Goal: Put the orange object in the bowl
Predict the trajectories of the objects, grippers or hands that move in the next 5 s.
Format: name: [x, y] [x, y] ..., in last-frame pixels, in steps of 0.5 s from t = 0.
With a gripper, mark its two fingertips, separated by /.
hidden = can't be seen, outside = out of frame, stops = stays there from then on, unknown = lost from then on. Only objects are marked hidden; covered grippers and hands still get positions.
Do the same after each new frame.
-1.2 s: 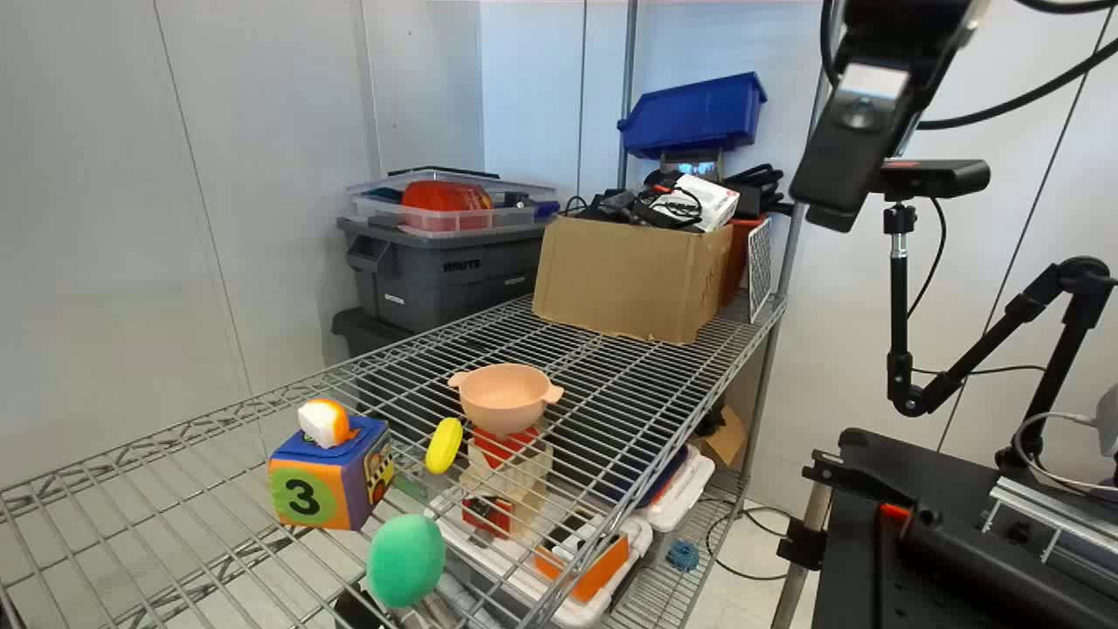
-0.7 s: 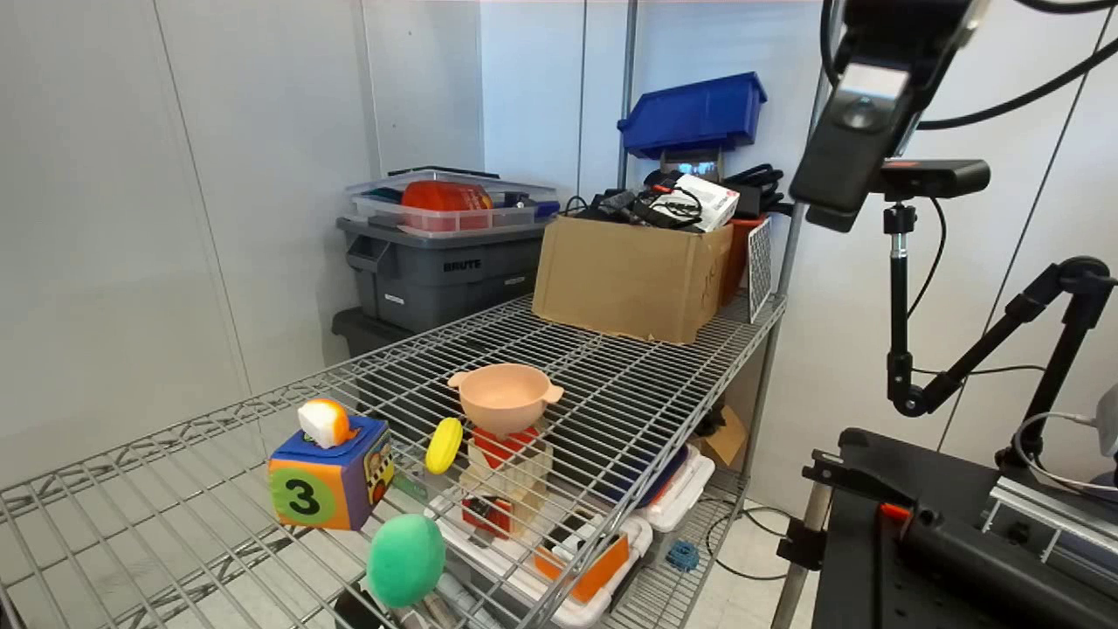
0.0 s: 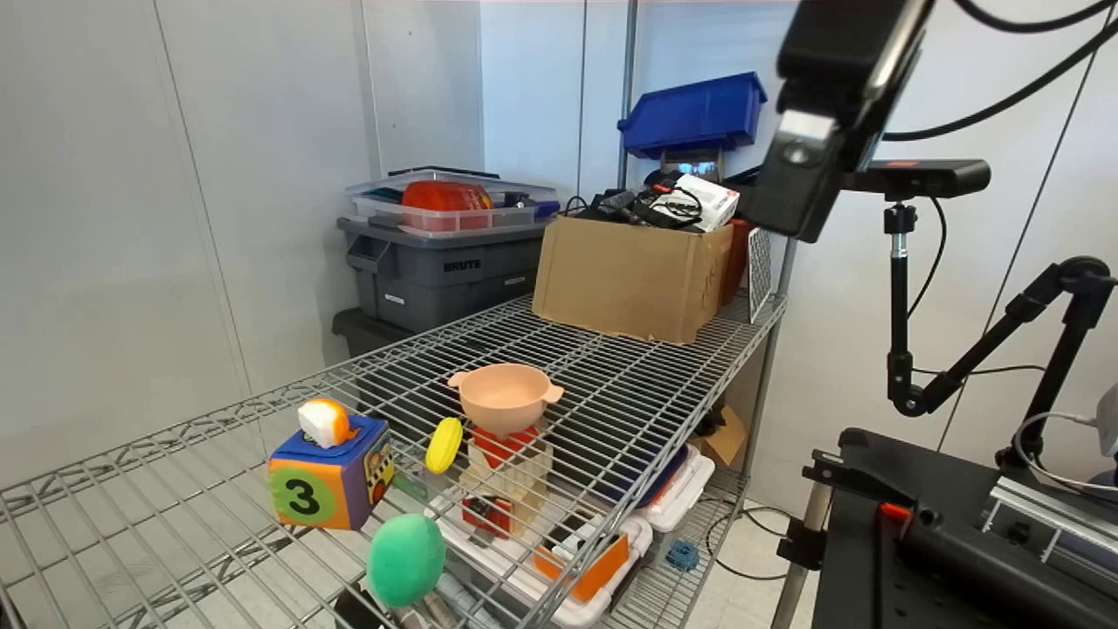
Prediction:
orange and white sushi toy: [323, 423] [323, 423] [323, 423] [323, 423] [323, 423] [323, 423] [323, 423] [329, 415] [335, 405] [383, 352] [463, 345]
gripper: [793, 235]/[769, 229] [619, 239]/[554, 244] [533, 291]/[458, 306] [443, 325]/[357, 344] [393, 368]/[303, 393] [370, 397]/[278, 424] [373, 409]/[282, 437] [365, 429]/[312, 447] [367, 413]/[336, 423] [406, 360]/[378, 366] [487, 354]/[463, 357]

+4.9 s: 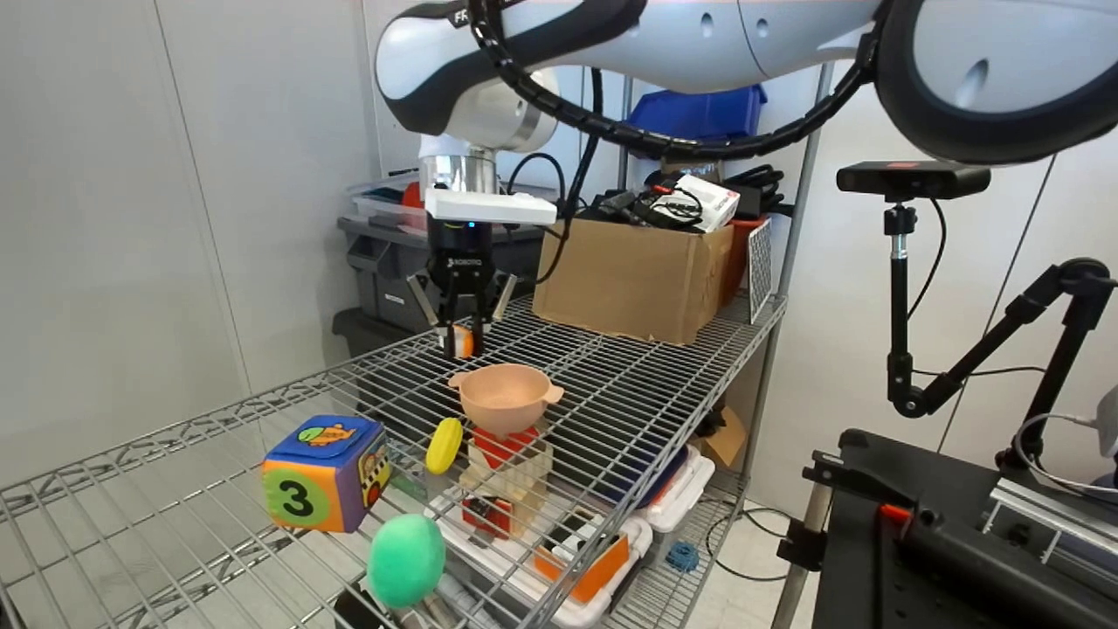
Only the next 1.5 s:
orange and white sushi toy: [458, 342] [489, 367] [496, 391] [500, 398]
gripper: [479, 353]/[455, 356] [510, 376]/[486, 379] [519, 403]/[495, 406] [534, 394]/[489, 399]

